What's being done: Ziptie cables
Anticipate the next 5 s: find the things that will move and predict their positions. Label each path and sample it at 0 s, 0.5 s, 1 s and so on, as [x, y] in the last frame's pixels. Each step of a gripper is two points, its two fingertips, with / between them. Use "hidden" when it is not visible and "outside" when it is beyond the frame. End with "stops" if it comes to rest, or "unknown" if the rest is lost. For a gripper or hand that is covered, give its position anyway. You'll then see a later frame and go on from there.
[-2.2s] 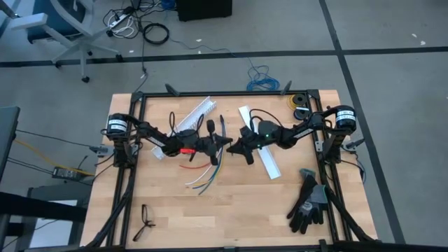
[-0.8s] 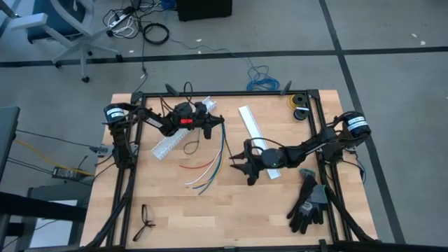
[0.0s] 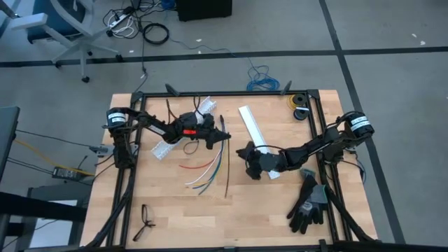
black zip tie: [228, 165] [230, 166] [232, 166] [235, 164] [238, 160] [238, 160] [239, 158] [239, 156] [239, 153] stops
robot's left gripper: [231, 136]/[231, 136] [235, 137]/[235, 137] [236, 136]/[236, 136] [236, 135]/[236, 135] [238, 130]/[238, 130] [238, 129]/[238, 129] [238, 127]/[238, 127] [237, 124]/[237, 124] [238, 125]/[238, 125] [240, 136]/[240, 136] [242, 145]/[242, 145]
robot's right gripper: [238, 155]/[236, 152] [235, 149]/[234, 148] [234, 150]/[232, 148] [235, 154]/[232, 153] [235, 157]/[233, 156] [235, 167]/[233, 165] [236, 175]/[234, 173] [237, 178]/[235, 176] [234, 173]/[234, 173] [236, 160]/[236, 160] [236, 161]/[236, 161]

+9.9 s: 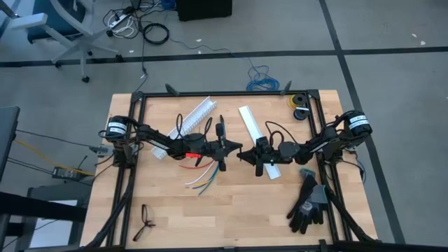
black zip tie: [240, 153] [241, 153] [240, 153] [240, 153] [240, 153] [239, 151] [239, 151] [236, 154] [231, 157] stops
robot's left gripper: [242, 145]/[242, 145] [242, 143]/[242, 143] [242, 144]/[242, 144] [241, 142]/[241, 142] [242, 144]/[242, 144] [242, 147]/[242, 147] [241, 149]/[241, 149] [241, 148]/[241, 148] [234, 153]/[234, 153] [235, 156]/[235, 156] [235, 156]/[235, 156]

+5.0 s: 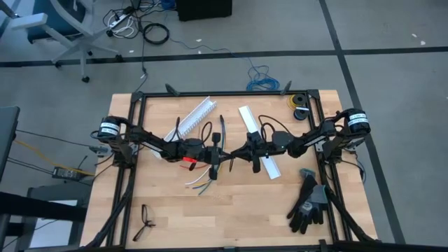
black zip tie: [232, 160] [232, 160] [231, 161] [217, 156] [200, 150] stops
robot's left gripper: [235, 156]/[235, 156] [235, 158]/[235, 158] [234, 161]/[234, 161] [226, 153]/[226, 153] [200, 145]/[200, 145] [198, 149]/[198, 149] [202, 145]/[202, 146] [206, 144]/[207, 147] [223, 136]/[224, 139] [231, 126]/[232, 128] [232, 125]/[233, 127]
robot's right gripper: [231, 154]/[231, 154] [231, 145]/[231, 145] [231, 140]/[231, 140] [233, 153]/[232, 150] [237, 167]/[236, 163] [237, 174]/[236, 170] [238, 177]/[237, 172] [238, 177]/[237, 173] [237, 176]/[236, 172] [237, 176]/[236, 171] [235, 172]/[234, 167]

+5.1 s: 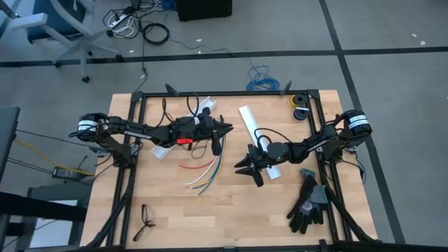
black zip tie: [200, 148] [200, 148] [200, 148] [200, 148] [200, 148] [200, 148] [200, 148] [201, 146] [205, 143] [208, 139] [208, 139]
multicolored cable bundle: [214, 161] [214, 161] [214, 161] [214, 161] [214, 161] [214, 161] [214, 161] [217, 161] [226, 162] [234, 162] [248, 166]
robot's left gripper: [232, 125]/[233, 127] [232, 125]/[233, 127] [232, 124]/[233, 127] [219, 130]/[220, 132] [204, 126]/[204, 127] [201, 135]/[201, 135] [201, 136]/[201, 136] [201, 136]/[201, 137] [198, 137]/[199, 138] [199, 137]/[199, 138] [196, 144]/[196, 146]
robot's right gripper: [235, 172]/[234, 167] [235, 172]/[234, 167] [235, 172]/[234, 167] [237, 157]/[238, 154] [233, 140]/[233, 139] [227, 122]/[227, 122] [221, 125]/[223, 122] [220, 127]/[224, 122] [226, 127]/[227, 127] [247, 138]/[247, 138] [268, 144]/[268, 144]

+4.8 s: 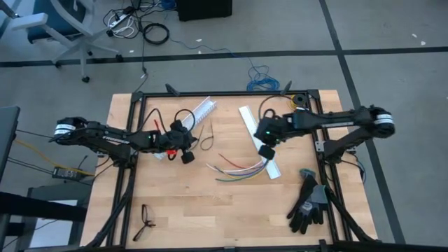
black zip tie: [197, 141] [194, 143] [193, 143] [213, 142] [223, 142] [224, 140] [221, 147] stops
multicolored cable bundle: [246, 165] [251, 167] [249, 167] [237, 172] [228, 176] stops
robot's left gripper: [197, 139]/[197, 140] [194, 144]/[195, 148] [196, 146]/[196, 146] [214, 147]/[214, 147] [215, 150]/[215, 150] [219, 148]/[220, 150] [219, 148]/[220, 151] [209, 141]/[210, 143] [211, 142]/[212, 146] stops
robot's right gripper: [262, 141]/[262, 140] [263, 148]/[263, 148] [250, 148]/[250, 148] [233, 152]/[233, 151] [221, 148]/[221, 148] [219, 148]/[219, 148] [220, 148]/[220, 148] [219, 151]/[219, 151] [218, 149]/[218, 148] stops

